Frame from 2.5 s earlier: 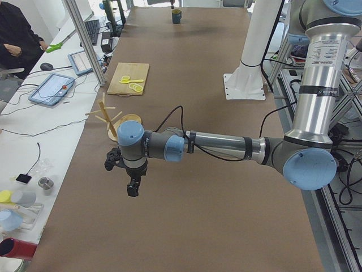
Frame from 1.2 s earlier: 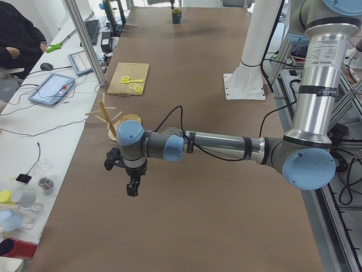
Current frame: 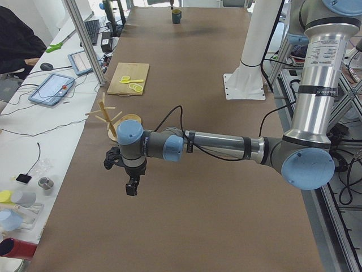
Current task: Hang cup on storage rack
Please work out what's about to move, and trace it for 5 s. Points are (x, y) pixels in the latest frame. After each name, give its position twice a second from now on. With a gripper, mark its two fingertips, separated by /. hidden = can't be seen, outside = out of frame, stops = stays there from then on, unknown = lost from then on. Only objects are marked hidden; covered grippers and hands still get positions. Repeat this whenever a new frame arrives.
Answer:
robot's left gripper: (135, 194)/(142, 175) (131, 194)/(139, 176) (130, 198)/(138, 180) (128, 194)/(137, 177) (133, 188)/(140, 170) (137, 184)/(144, 166) stops

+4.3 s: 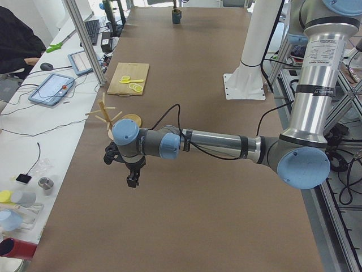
dark blue cup with yellow interior: (176, 16) (176, 16) (173, 15) (169, 13) (164, 11) (158, 13) (155, 22) (155, 32) (160, 43) (162, 53) (164, 63)
robot's right gripper: (175, 13)/(174, 10) (175, 13)/(174, 11) (174, 13)/(174, 13) (172, 12)/(172, 12) (165, 7)/(165, 7) (161, 9)/(161, 9) (158, 17)/(158, 17) (157, 30)/(157, 30) (163, 41)/(164, 41) (167, 49)/(167, 49) (168, 60)/(168, 60)

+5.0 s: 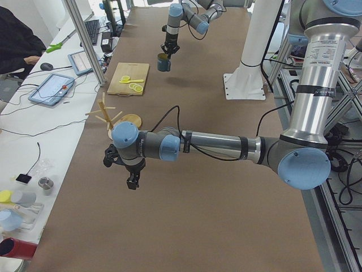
dark blue cup with yellow interior: (164, 62) (163, 70) (162, 77) (163, 78) (164, 79) (166, 80) stops
robot's left gripper: (137, 186)/(143, 167) (137, 187)/(143, 168) (137, 187)/(143, 168) (137, 187)/(143, 168) (137, 187)/(143, 168) (137, 187)/(143, 168) (136, 187)/(143, 168) (136, 187)/(142, 168) (136, 187)/(142, 168) (132, 178)/(136, 158) (133, 148)/(136, 129)
robot's right gripper: (168, 60)/(168, 60) (168, 69)/(168, 68) (166, 74)/(167, 74) (167, 76)/(167, 76) (168, 76)/(169, 76) (170, 77)/(170, 77) (170, 77)/(171, 77) (166, 76)/(176, 75) (165, 70)/(178, 69) (163, 56)/(175, 54) (161, 41)/(172, 39)

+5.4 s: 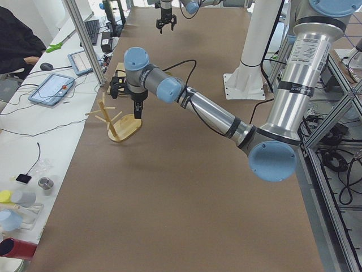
robot's left gripper: (138, 118)/(140, 101) (147, 93)/(150, 78) (148, 90)/(156, 79) (153, 90)/(161, 80) (170, 87)/(178, 78) (172, 85)/(180, 79) (169, 87)/(178, 81) (167, 88)/(175, 82) (167, 88)/(174, 83) (169, 85)/(172, 83) (169, 80)/(171, 78)
robot's right gripper: (161, 35)/(171, 32) (163, 30)/(170, 25) stops

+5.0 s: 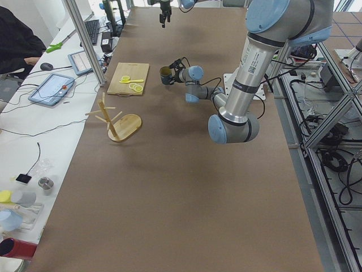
dark blue cup with yellow interior: (166, 75) (154, 72) (142, 69) (130, 67) (121, 70) (117, 73) (113, 77) (111, 81) (109, 84) (107, 88) (105, 91)
robot's left gripper: (169, 80)/(171, 78) (165, 68)/(167, 66) (149, 68)/(150, 65) (141, 72)/(141, 69) (131, 72)/(130, 69) (120, 77)/(119, 74) (120, 78)/(119, 75) (119, 80)/(118, 77) (115, 84)/(113, 82) (113, 88)/(111, 86) (114, 90)/(113, 88)

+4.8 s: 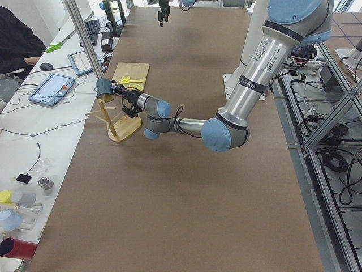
dark blue cup with yellow interior: (105, 90) (105, 92) (106, 94) (106, 95) (106, 96) stops
robot's left gripper: (114, 90)/(112, 87) (114, 91)/(113, 89) (114, 93)/(113, 91) (114, 94)/(113, 92) (114, 96)/(113, 94) (116, 99)/(113, 95) (118, 100)/(111, 93) (126, 104)/(118, 95) (125, 111)/(115, 99) (105, 122)/(99, 102) (94, 146)/(97, 124)
robot's right gripper: (161, 28)/(166, 23) (161, 28)/(166, 23) (161, 27)/(166, 23) (161, 27)/(166, 23) (161, 28)/(166, 23) (161, 28)/(166, 23) (161, 27)/(166, 23) (161, 27)/(166, 23) (162, 27)/(166, 23) (163, 26)/(167, 22) (164, 21)/(167, 16)

